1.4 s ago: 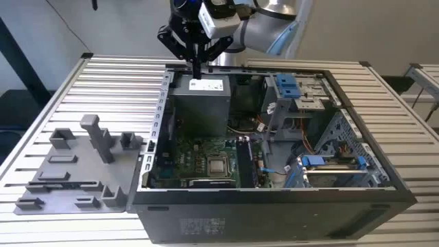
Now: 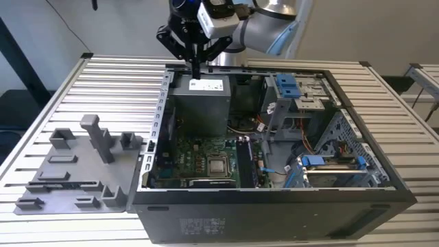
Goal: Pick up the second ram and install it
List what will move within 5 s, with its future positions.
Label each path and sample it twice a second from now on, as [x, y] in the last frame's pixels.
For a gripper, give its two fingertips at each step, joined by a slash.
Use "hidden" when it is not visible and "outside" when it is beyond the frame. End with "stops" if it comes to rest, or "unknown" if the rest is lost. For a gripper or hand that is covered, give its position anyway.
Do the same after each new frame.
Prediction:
gripper: [196, 77]/[196, 77] [192, 77]/[192, 77] [187, 77]/[187, 77] [183, 77]/[182, 77] [177, 77]/[177, 77] [172, 77]/[171, 77] [166, 79]/[166, 79] [161, 80]/[161, 80] [157, 82]/[156, 82] [151, 85]/[151, 85] [143, 87]/[142, 87]

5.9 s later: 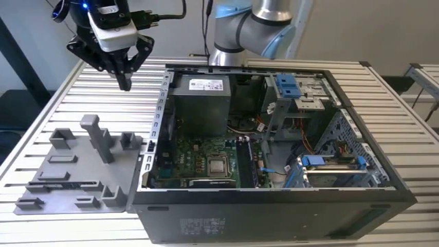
gripper: [124, 89]/[124, 89] [116, 89]/[115, 89] [106, 89]/[106, 89] [96, 90]/[95, 90] [86, 90]/[85, 90] [76, 91]/[76, 91] [65, 91]/[65, 91] [55, 92]/[54, 92] [44, 92]/[44, 92] [40, 92]/[39, 92] [39, 94]/[38, 94]

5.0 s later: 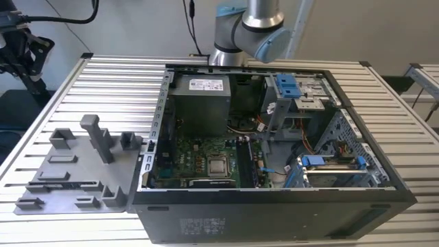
gripper: [39, 94]/[38, 94] [33, 102]/[33, 102] [27, 111]/[27, 111] [23, 118]/[23, 118] stops

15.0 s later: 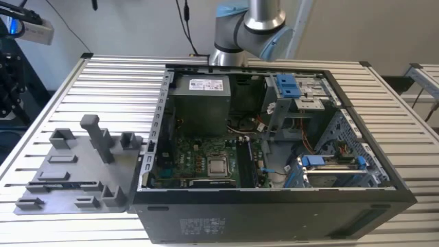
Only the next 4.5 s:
gripper: [23, 127]/[23, 127] [23, 127]/[23, 127] [25, 125]/[22, 130] [27, 121]/[19, 133] [28, 120]/[19, 135] [30, 122]/[21, 137] [32, 125]/[23, 140] [34, 127]/[26, 142] [36, 128]/[28, 143] [37, 129]/[29, 144]

